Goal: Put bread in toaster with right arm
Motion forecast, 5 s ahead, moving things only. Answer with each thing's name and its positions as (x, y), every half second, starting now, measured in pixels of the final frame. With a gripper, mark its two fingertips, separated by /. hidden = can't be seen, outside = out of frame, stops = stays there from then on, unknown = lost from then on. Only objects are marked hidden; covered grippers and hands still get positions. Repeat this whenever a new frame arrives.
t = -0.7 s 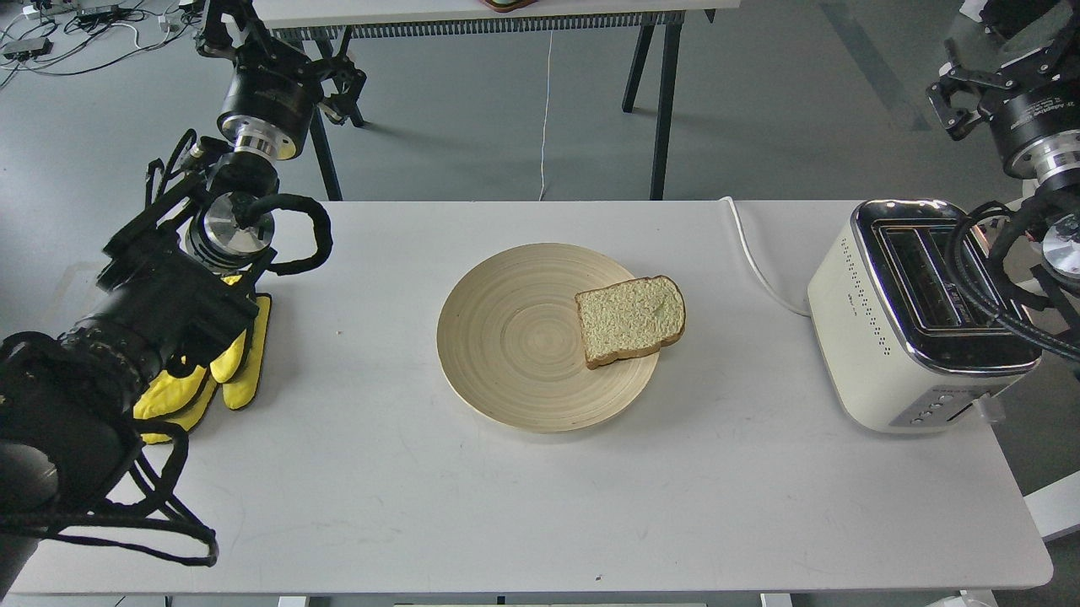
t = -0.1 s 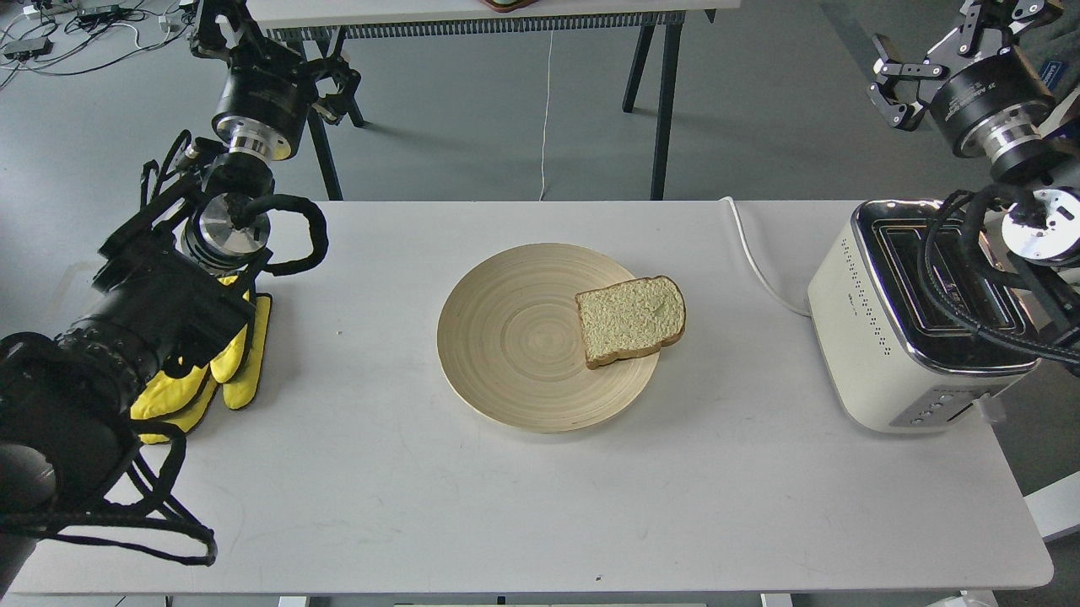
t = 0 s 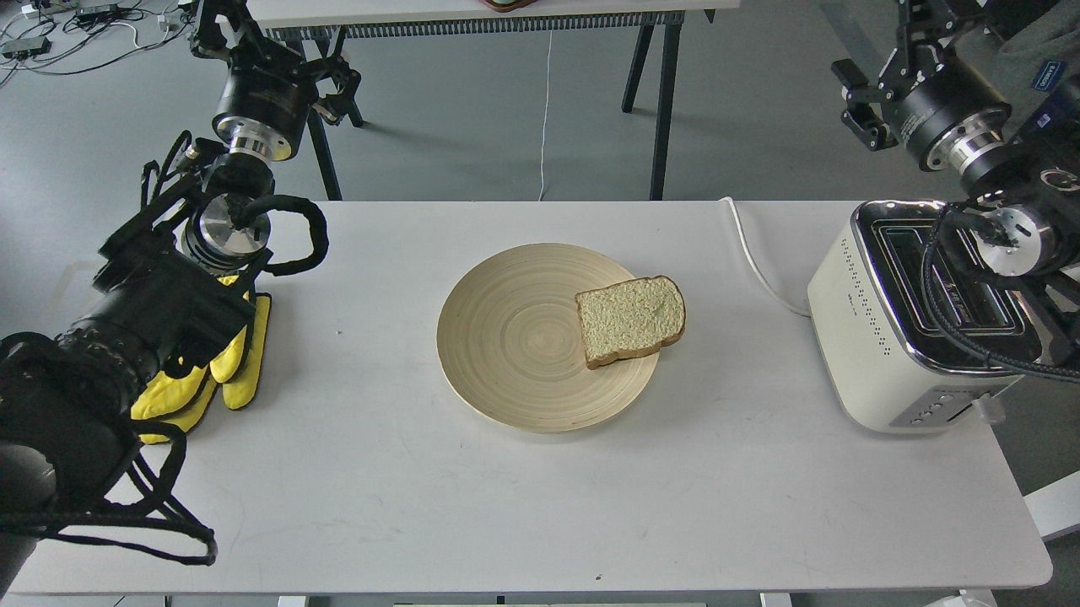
slice of bread: (631, 320) (631, 320) (631, 320) (630, 321) (627, 322) (636, 290) (765, 214) (947, 199) (984, 244) (941, 256) (911, 271)
robot's right gripper: outside/(847, 58) (693, 194)/(733, 215) (666, 277)/(702, 288) (669, 290)/(687, 295) (674, 308)/(679, 309) (662, 292)/(662, 292) (839, 127)/(839, 127) (1059, 153)/(1059, 153) (1059, 207)/(1060, 207) (969, 182)/(1044, 192) outside/(1001, 15)

